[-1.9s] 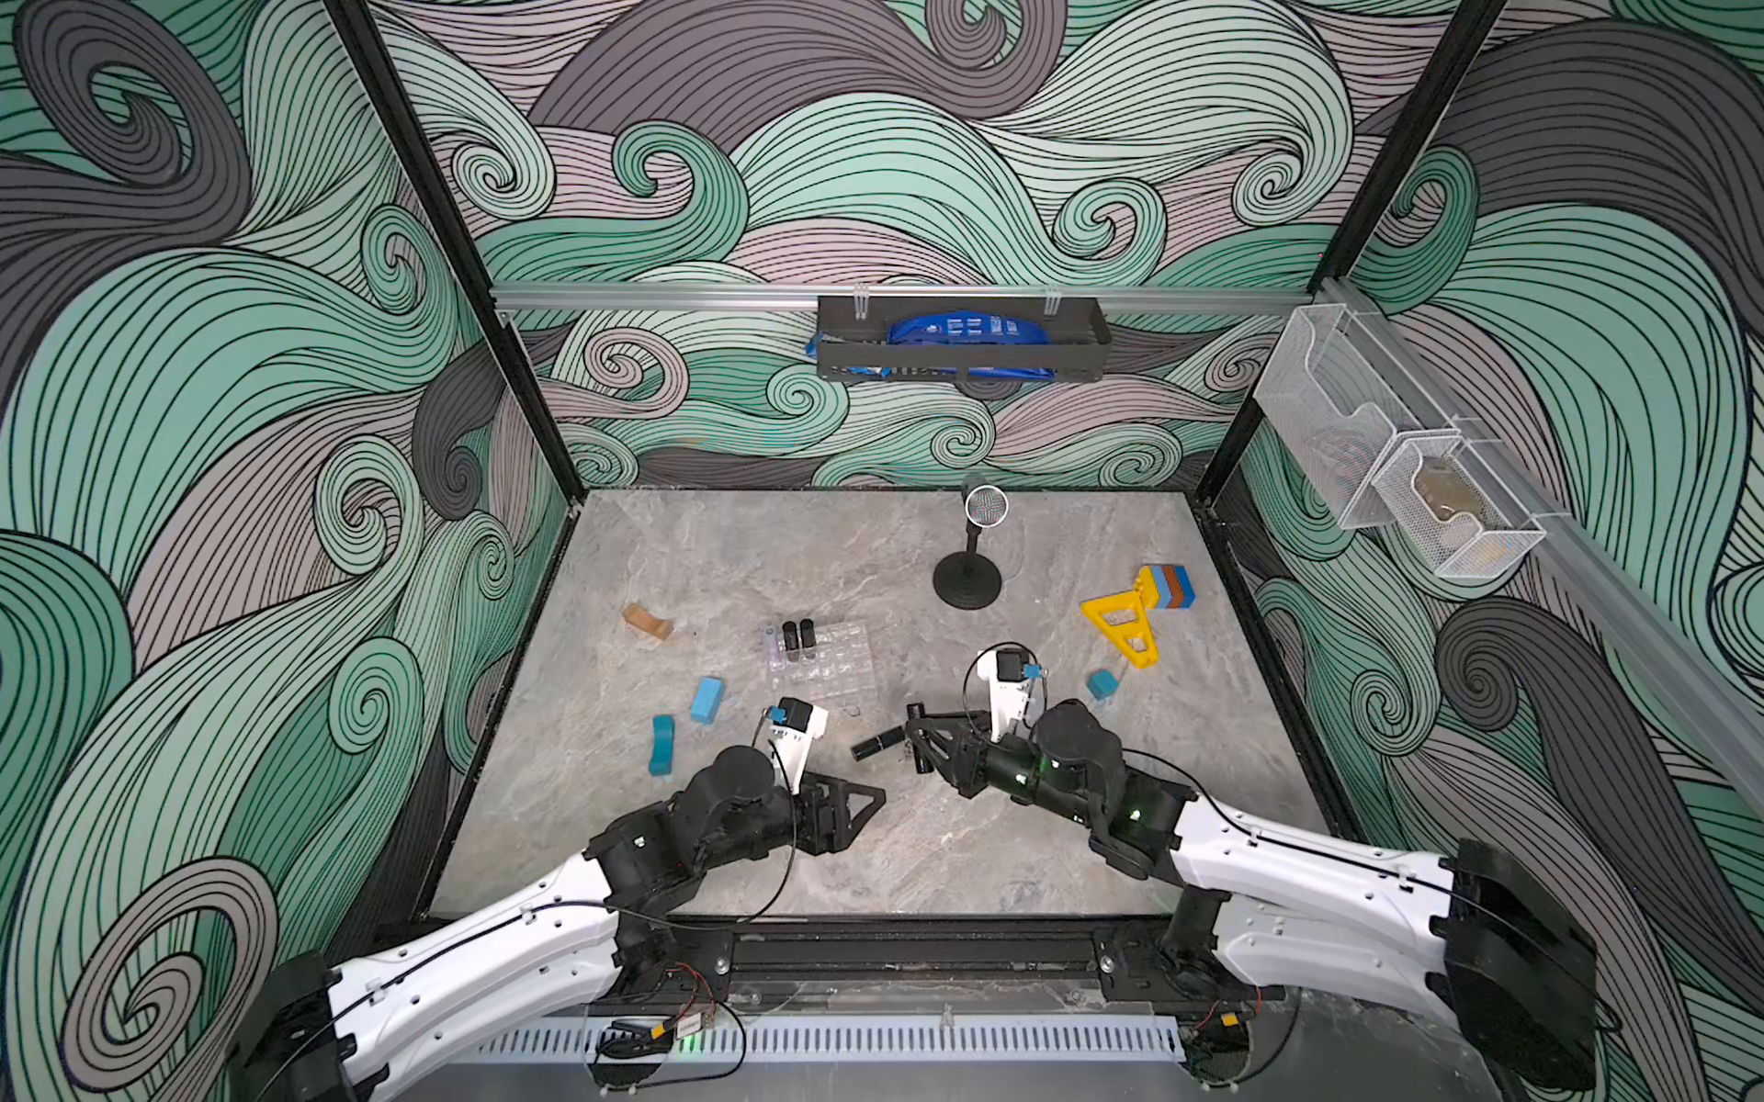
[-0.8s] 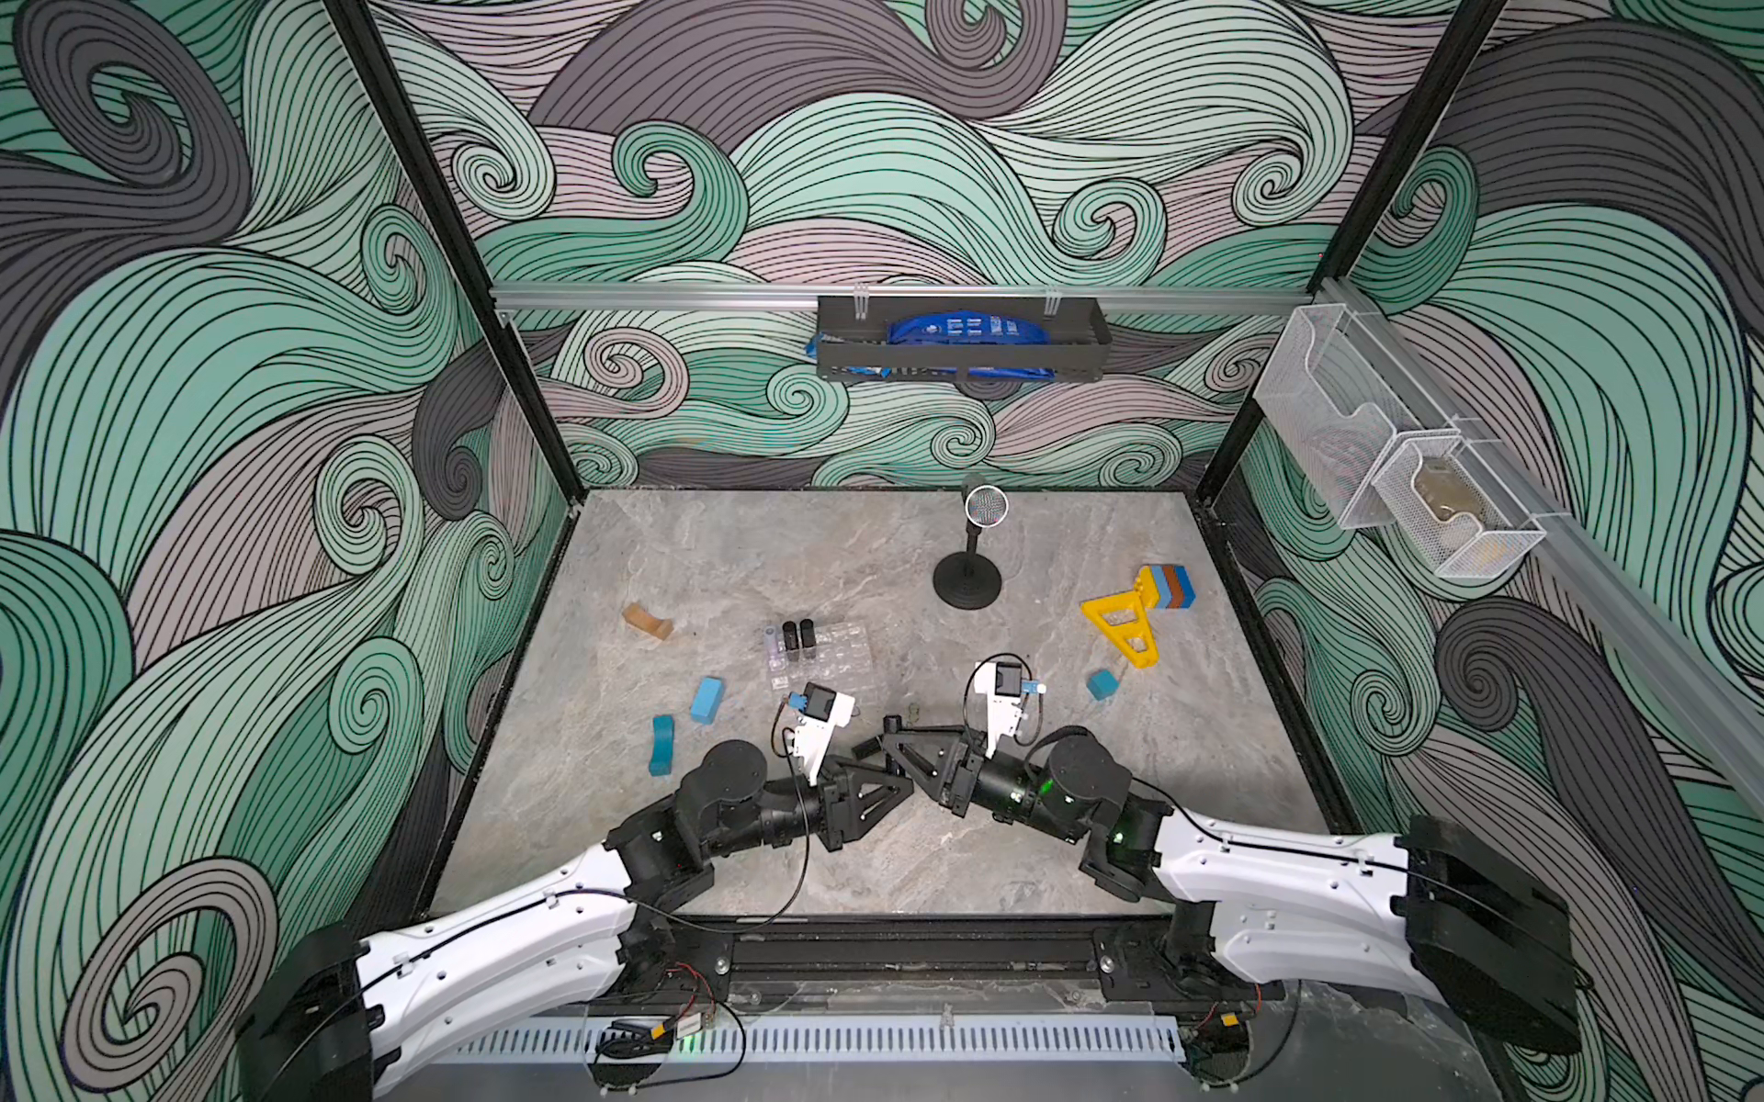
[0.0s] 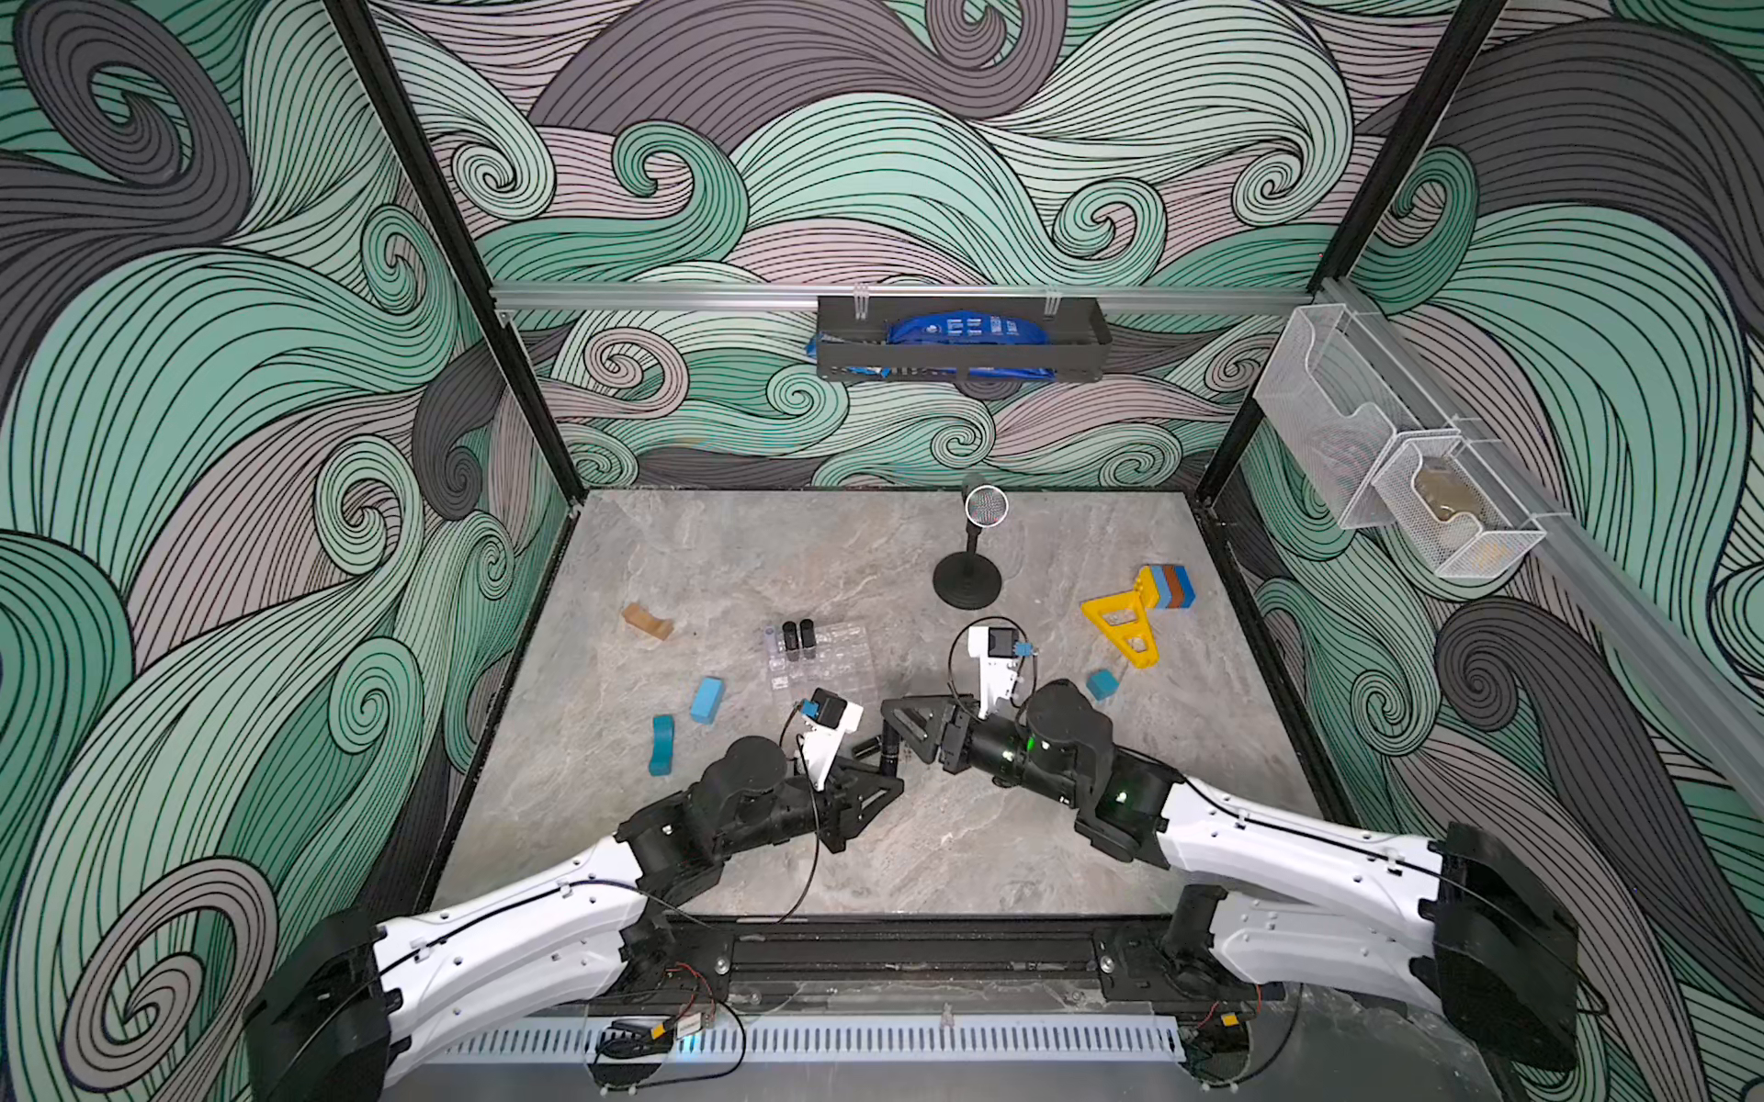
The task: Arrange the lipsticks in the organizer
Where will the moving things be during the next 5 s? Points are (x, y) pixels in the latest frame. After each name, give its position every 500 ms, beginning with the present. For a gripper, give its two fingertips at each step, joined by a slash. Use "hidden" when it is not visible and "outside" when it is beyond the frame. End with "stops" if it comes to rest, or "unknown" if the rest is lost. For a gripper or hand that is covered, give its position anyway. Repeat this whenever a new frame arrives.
black lipstick: (887, 744) (890, 738) (887, 736) (870, 655) (832, 634) stops
robot's left gripper: (891, 778)/(901, 786) (891, 758)/(902, 769) (876, 744)/(901, 767) (711, 694)/(772, 693) (703, 707)/(762, 701) (706, 708)/(764, 702) (709, 707)/(766, 701) (711, 709)/(767, 704) (711, 709)/(766, 704) (727, 714)/(780, 713) (782, 757)/(826, 759)
robot's right gripper: (882, 707)/(900, 704) (879, 707)/(906, 702) (880, 708)/(893, 706) (883, 610)/(897, 609) (830, 604)/(845, 602) (821, 606)/(836, 603) (821, 606)/(836, 603) (817, 609)/(838, 605) (813, 603)/(841, 599) (888, 618)/(916, 617) (891, 704)/(918, 697)

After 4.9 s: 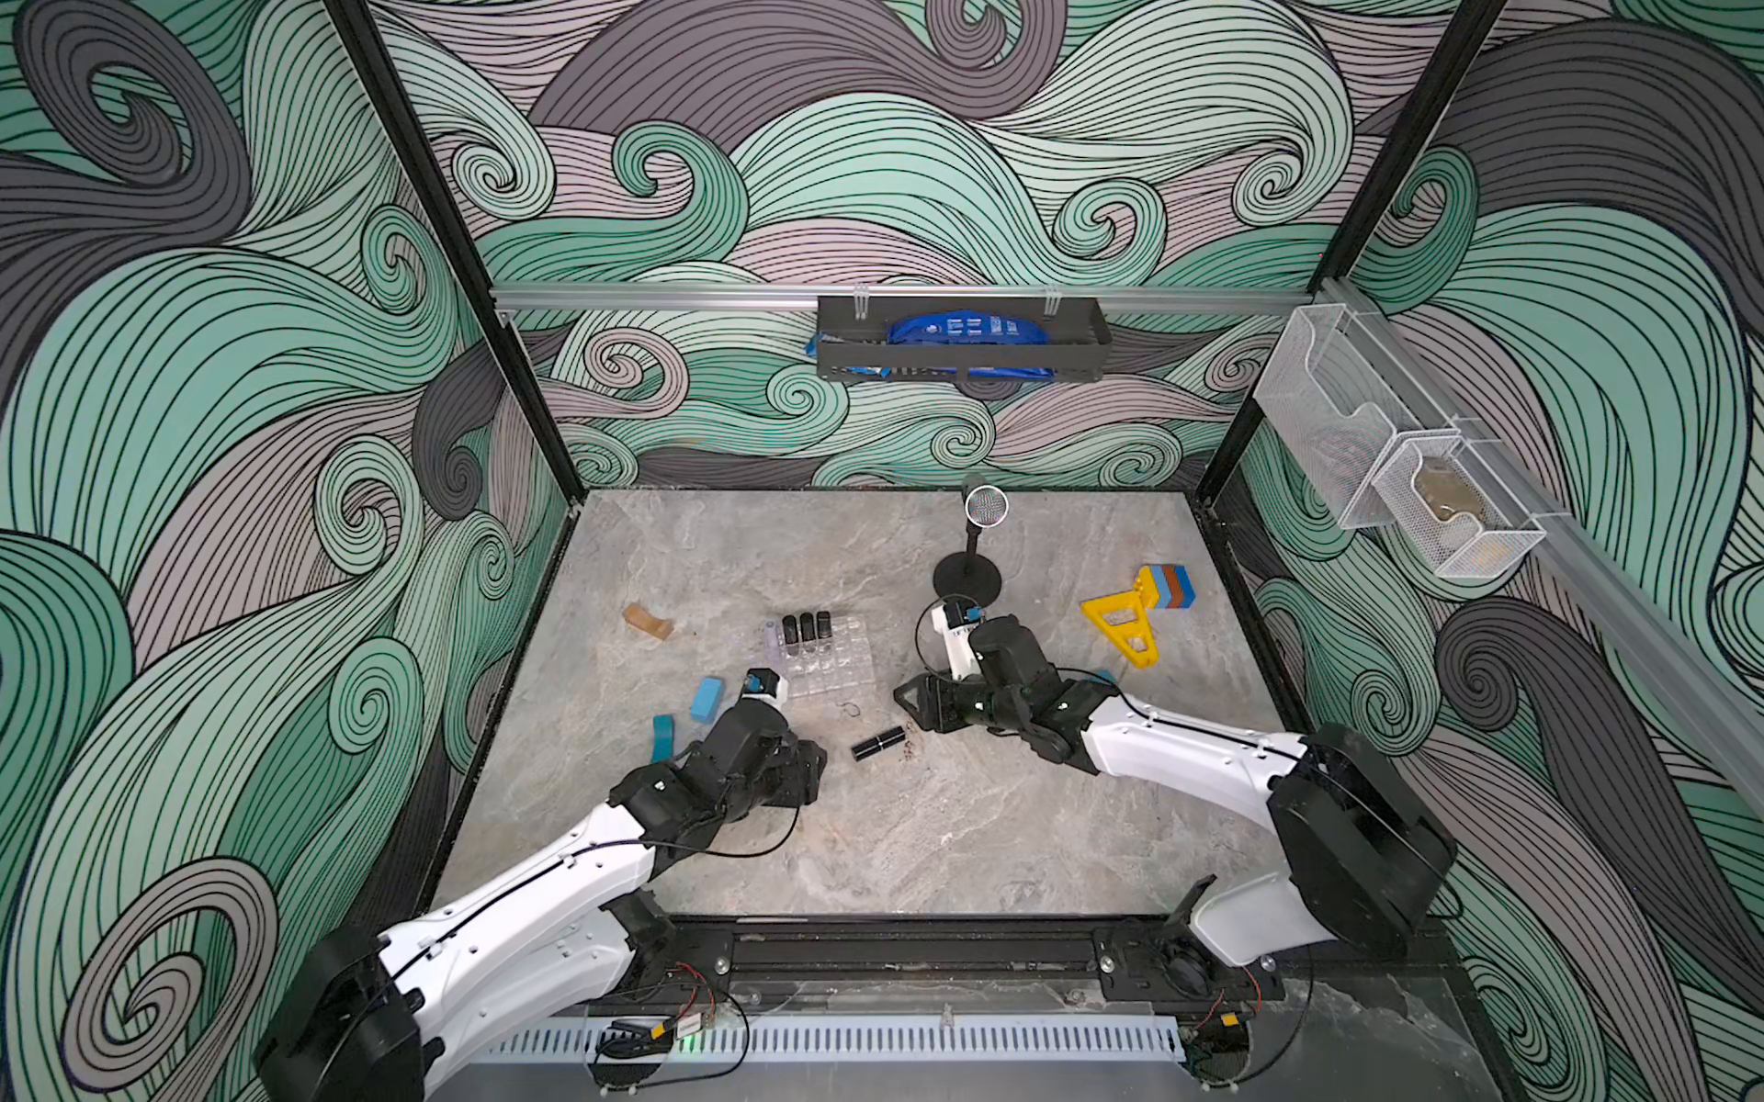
black lipstick: (879, 741) (879, 741) (879, 741) hidden hidden hidden hidden hidden (937, 733) stops
robot's left gripper: (777, 755)/(824, 758) (811, 756)/(854, 761) (840, 738)/(884, 749) (865, 743)/(903, 758) (863, 754)/(894, 770) (875, 760)/(888, 767) (881, 763)/(895, 772) (881, 748)/(894, 759) (910, 748)/(921, 763) (914, 751)/(925, 767) (893, 722)/(929, 764)
robot's right gripper: (895, 696)/(923, 688) (929, 684)/(952, 683) (951, 700)/(972, 699) (951, 707)/(972, 707) (952, 707)/(972, 707) (955, 706)/(975, 707) (956, 705)/(976, 706) (956, 723)/(976, 727) (931, 728)/(949, 733) (925, 731)/(938, 736) (928, 715)/(934, 716)

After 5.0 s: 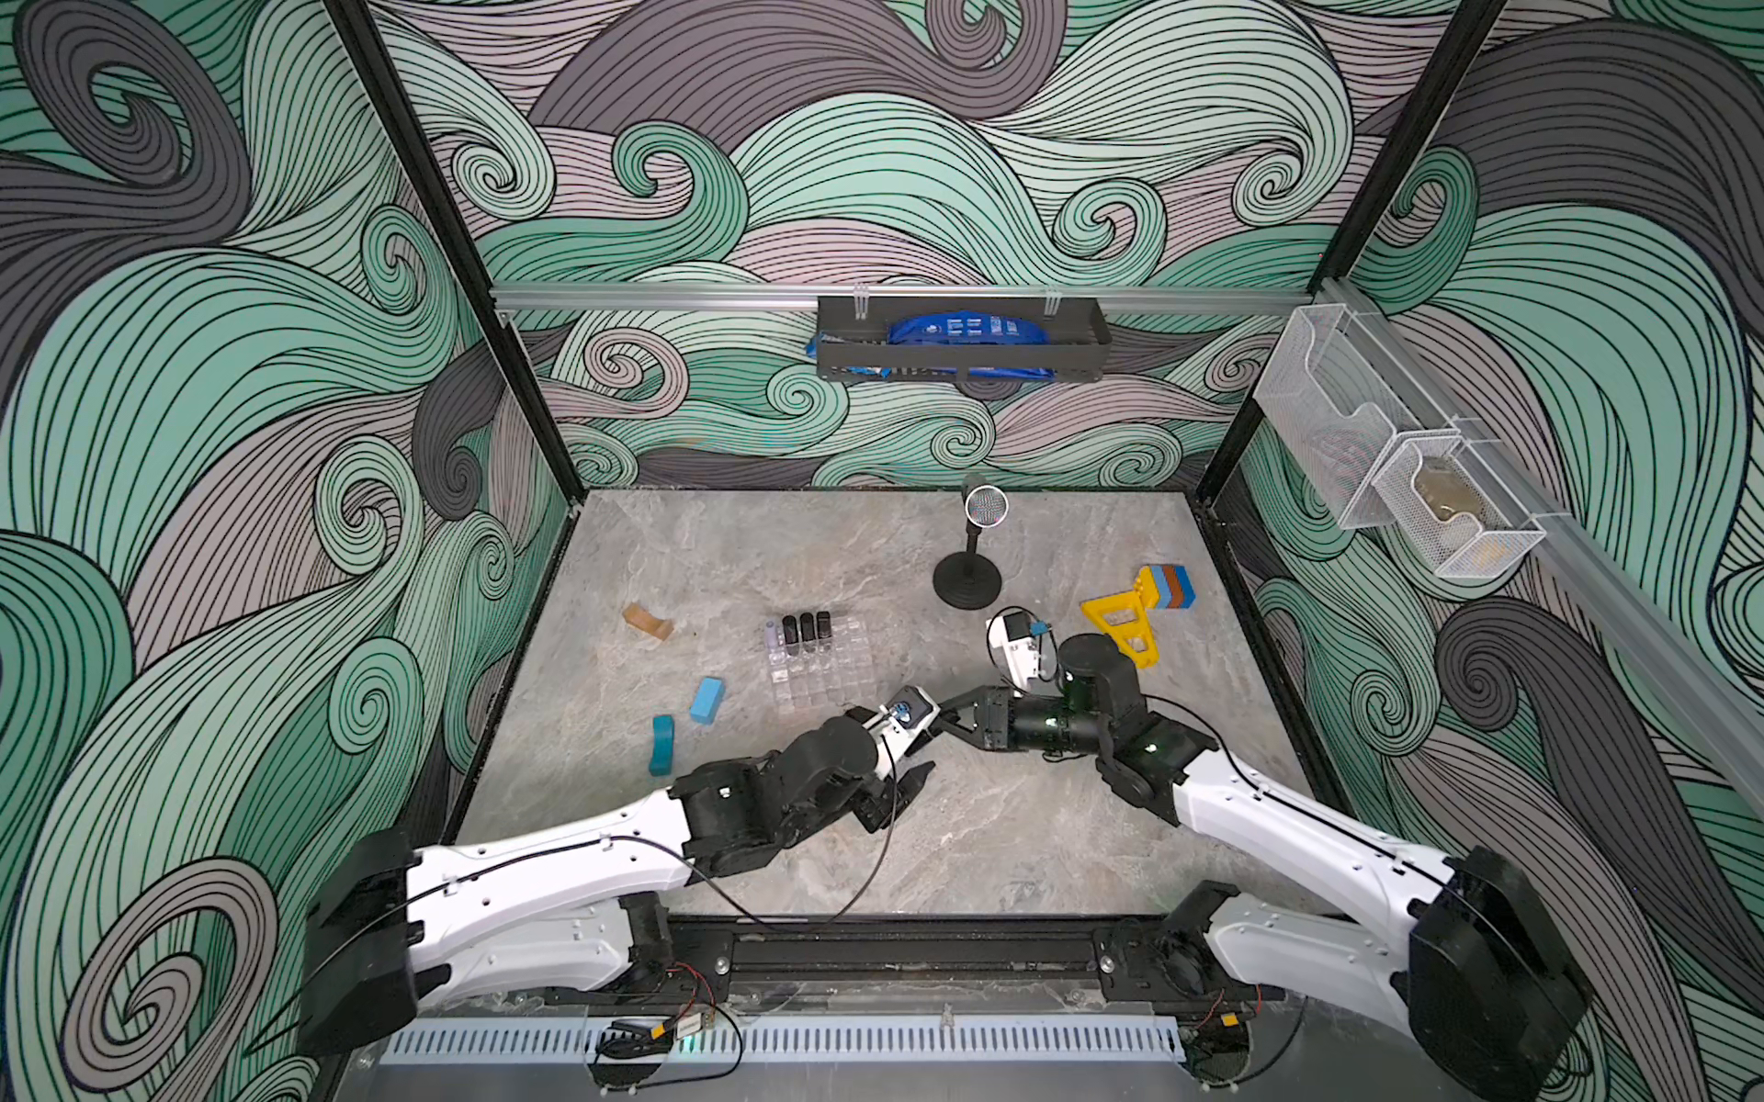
black lipstick: (945, 722) (945, 734) (934, 746) (934, 739) (934, 734) (932, 733) (929, 727) (899, 705) stops
robot's left gripper: (893, 722)/(929, 764) (880, 716)/(910, 735) (927, 725)/(934, 728) (925, 727)/(928, 731) (925, 728)/(927, 731) (931, 737)/(932, 739) (920, 729)/(922, 733) (881, 708)/(891, 718) (874, 701)/(884, 711) (872, 699)/(883, 708) (851, 687)/(880, 708)
robot's right gripper: (928, 715)/(934, 716) (962, 721)/(961, 708) (950, 735)/(947, 721) (950, 728)/(947, 714) (953, 727)/(950, 711) (945, 730)/(941, 714) (942, 721)/(936, 695) (906, 687)/(917, 697) (890, 687)/(899, 702) stops

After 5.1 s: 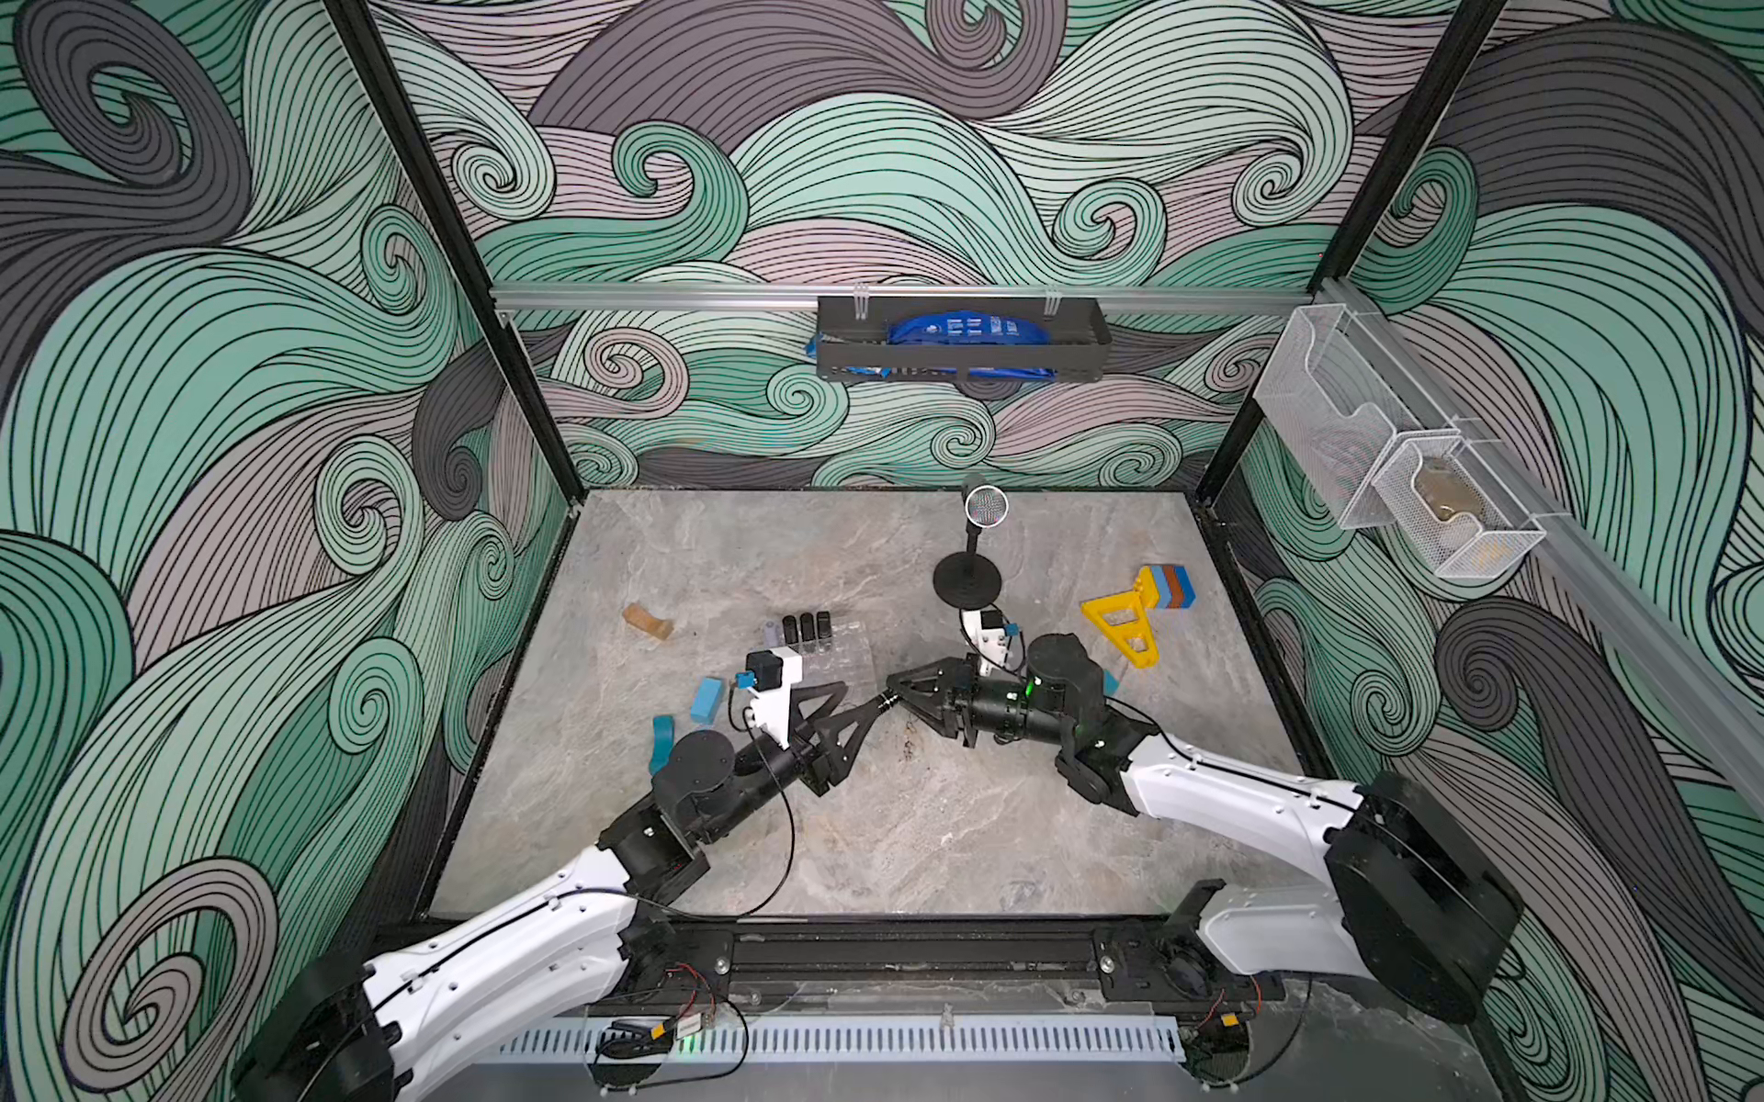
black lipstick: (887, 700) (874, 628) (843, 620) stops
robot's left gripper: (845, 686)/(875, 707) (741, 686)/(783, 682) (726, 700)/(769, 694) (728, 701)/(770, 695) (729, 701)/(771, 695) (717, 685)/(761, 681) (661, 648)/(715, 646) (624, 664)/(678, 655) (639, 650)/(706, 644) (641, 631)/(709, 626) (643, 633)/(710, 628)
robot's right gripper: (889, 681)/(892, 691) (877, 609)/(890, 611) (842, 595)/(856, 593) (838, 603)/(852, 601) (830, 606)/(852, 602) (876, 610)/(916, 603) (1077, 620)/(1151, 621) (1110, 649)/(1182, 663) (1125, 643)/(1195, 655) (1104, 635)/(1172, 639) (1100, 632)/(1168, 634)

